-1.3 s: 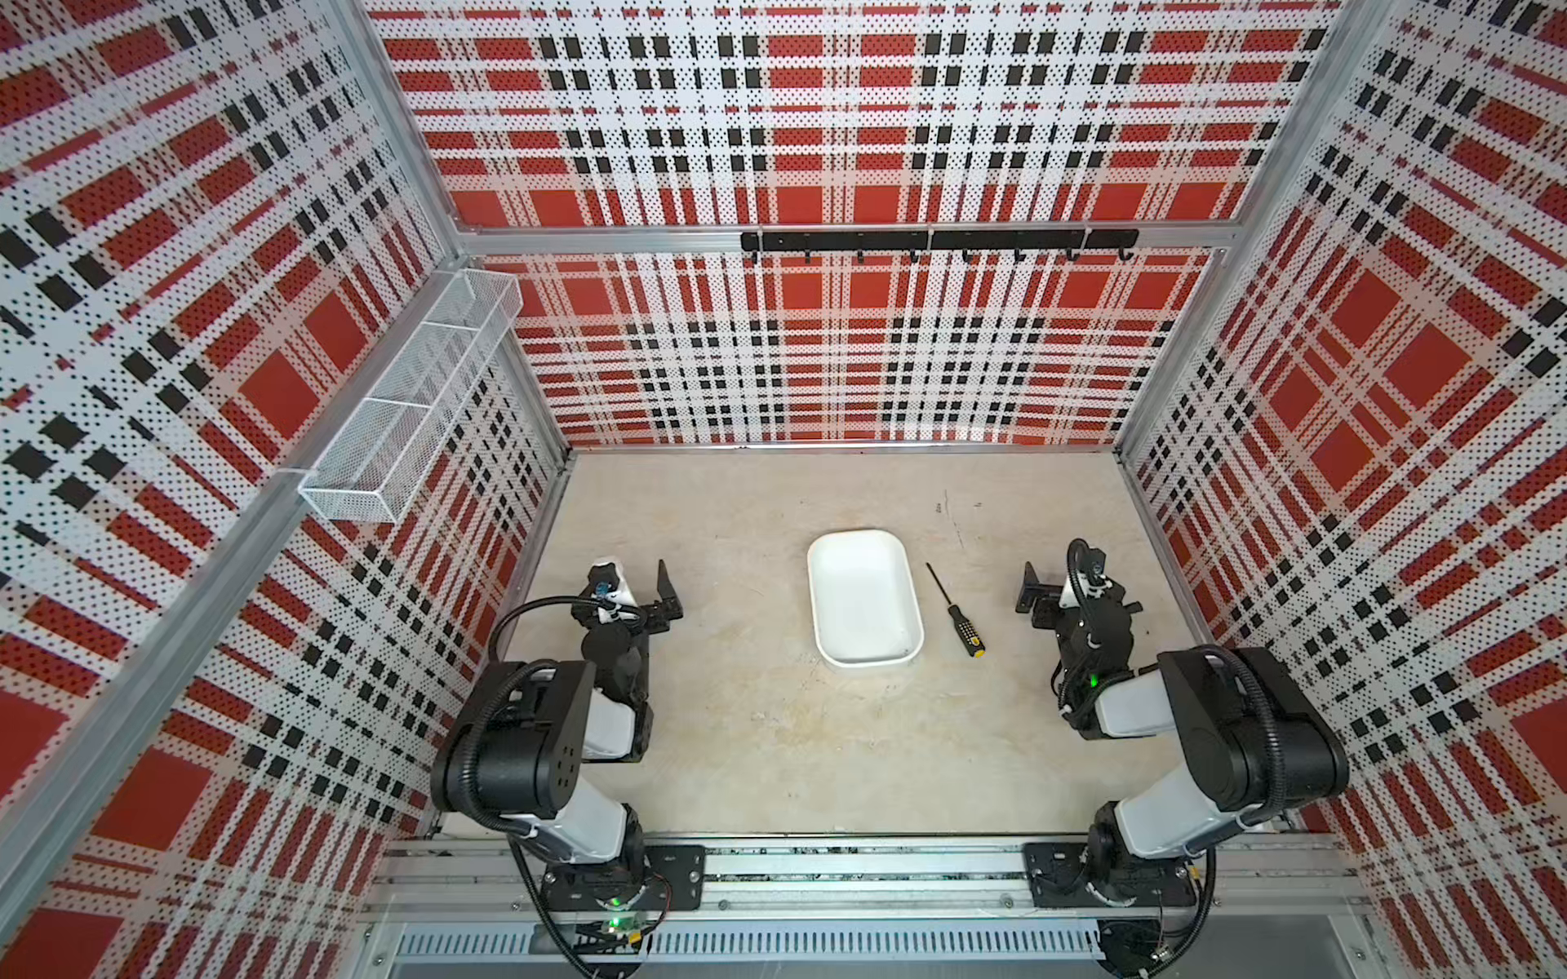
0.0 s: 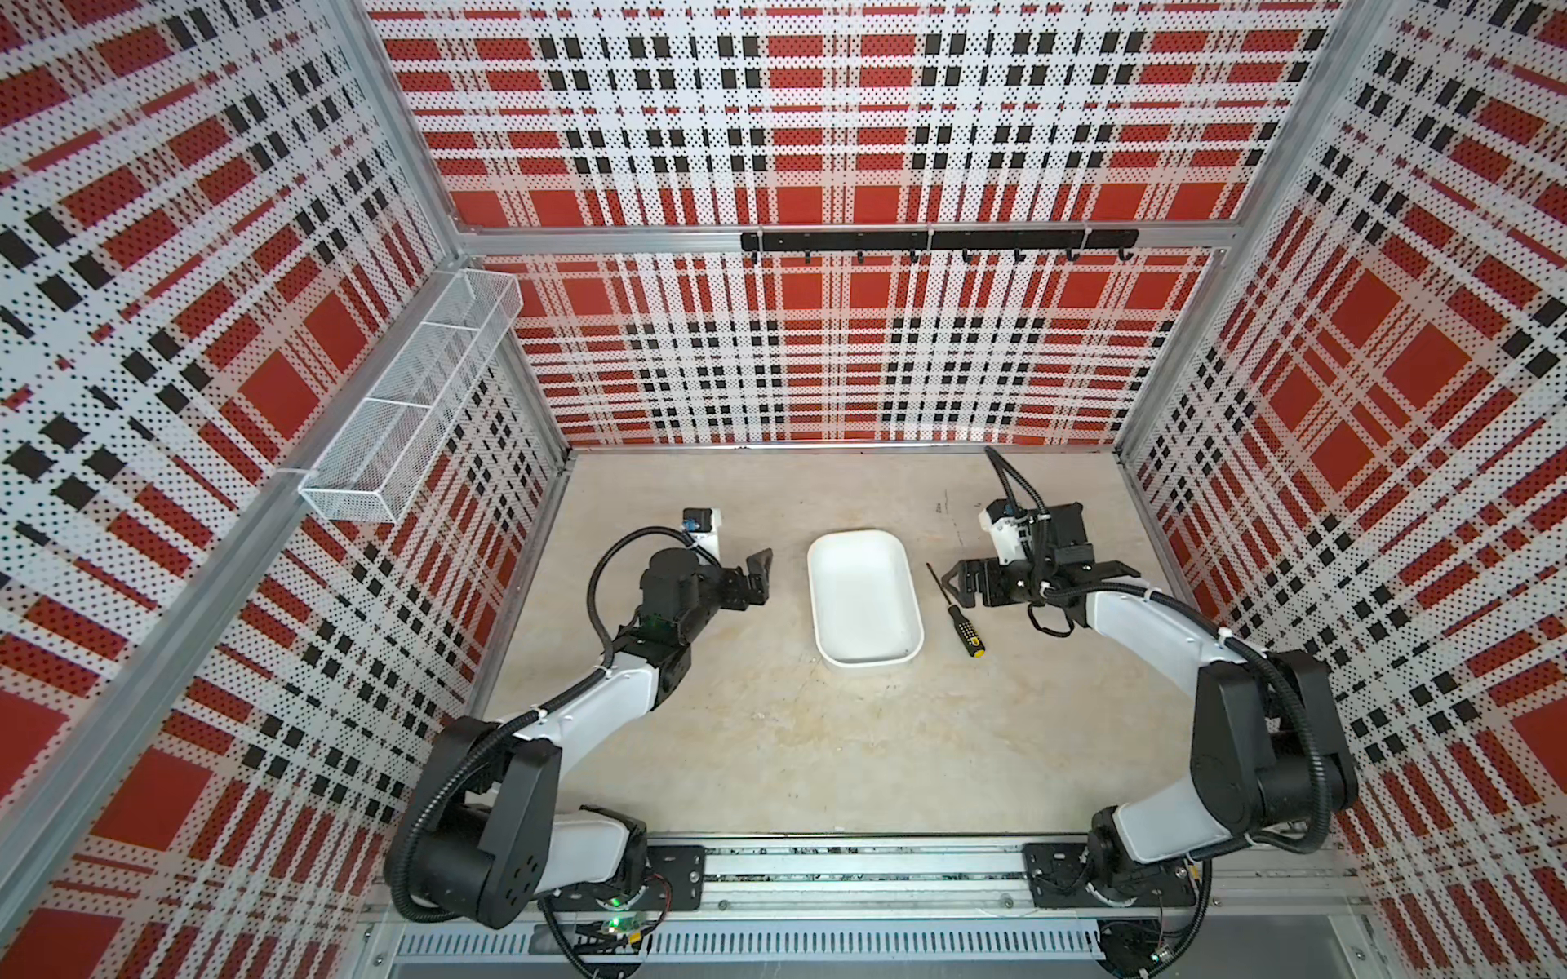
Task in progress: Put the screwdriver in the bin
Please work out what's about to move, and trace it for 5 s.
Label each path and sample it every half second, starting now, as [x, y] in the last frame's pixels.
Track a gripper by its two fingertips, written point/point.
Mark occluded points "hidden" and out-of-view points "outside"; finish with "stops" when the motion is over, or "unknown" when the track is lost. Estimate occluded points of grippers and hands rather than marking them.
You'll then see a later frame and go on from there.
black and yellow screwdriver: [957, 612] [957, 612] [957, 611] [960, 605] [972, 584] [939, 584] [896, 589] [866, 597] [861, 609] stops
left gripper: [757, 556]/[771, 551] [766, 572]/[781, 567] [773, 585]/[788, 581] [771, 585]/[786, 583] [771, 587]/[786, 585] [770, 591]/[785, 588] stops
right gripper: [945, 583]/[962, 565] [944, 611]/[966, 597] [946, 633]/[970, 622] [959, 628]/[974, 621] [970, 610]/[985, 605] [937, 610]/[952, 605] [893, 614]/[910, 609] [863, 622]/[880, 618] [856, 636]/[873, 630] stops

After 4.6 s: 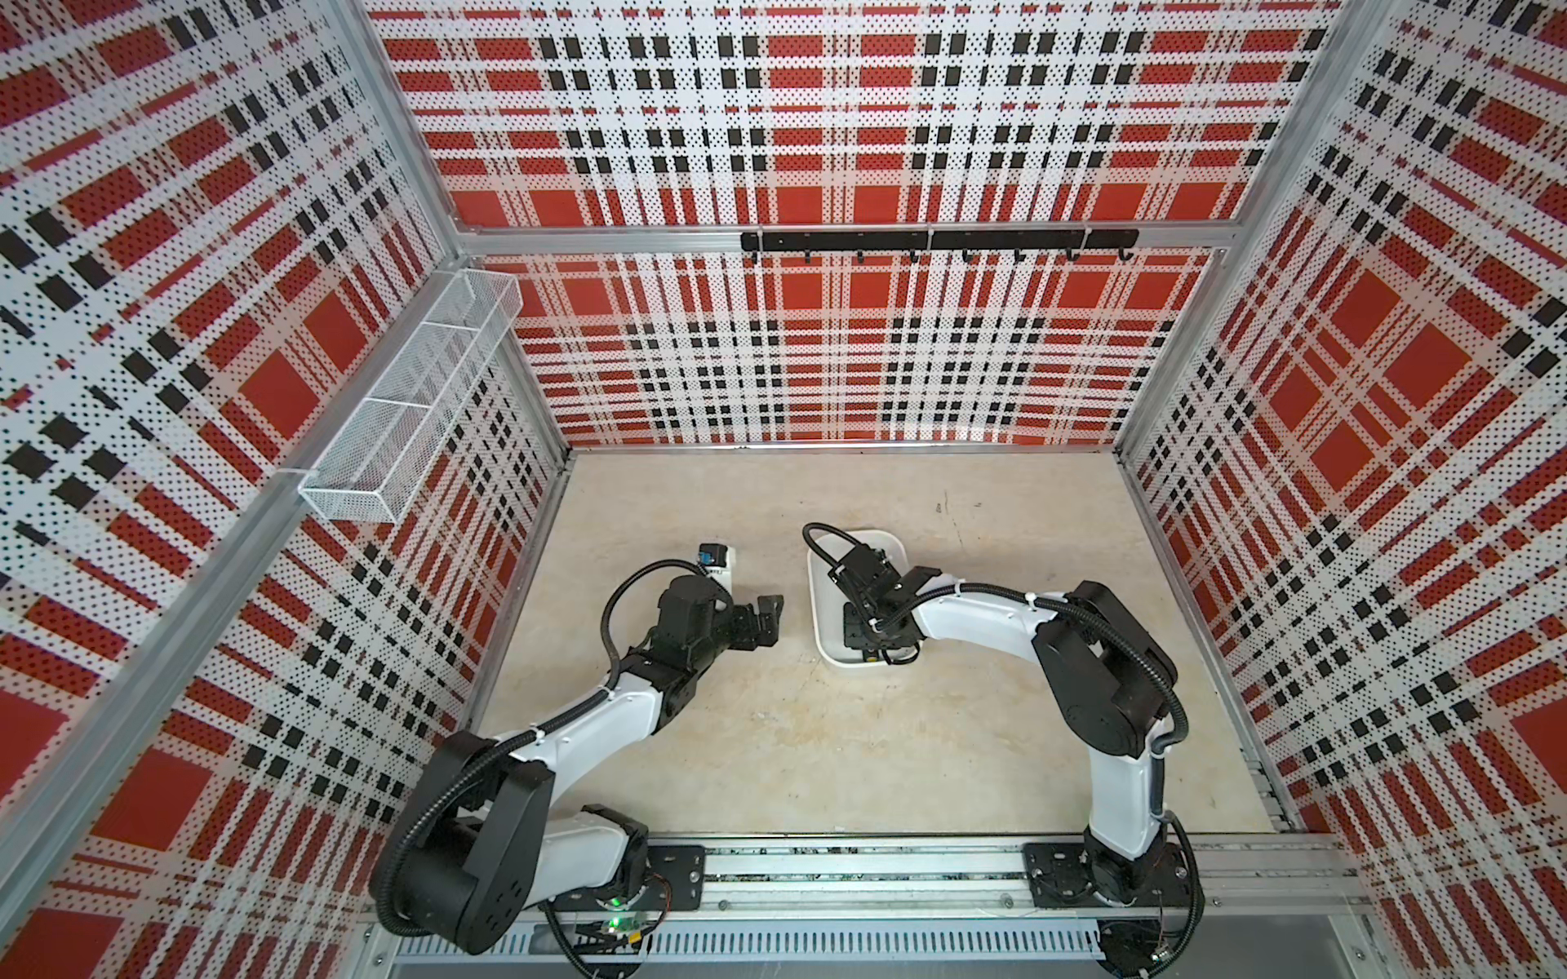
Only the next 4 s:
left gripper: [769, 597]/[783, 595] [764, 600]/[779, 597] [737, 575]/[754, 570] [650, 561]/[695, 562] [609, 564]/[662, 565] [608, 572]/[659, 570] [610, 564]/[661, 561] stops
right gripper: [857, 641]/[879, 634] [852, 631]/[879, 624] [930, 553]/[962, 548] [1009, 574]/[1050, 569] [1055, 585]/[1101, 583] [1058, 582]/[1104, 582] [1044, 566]/[1091, 566] [1034, 559]/[1082, 558] [1031, 560]/[1080, 558]

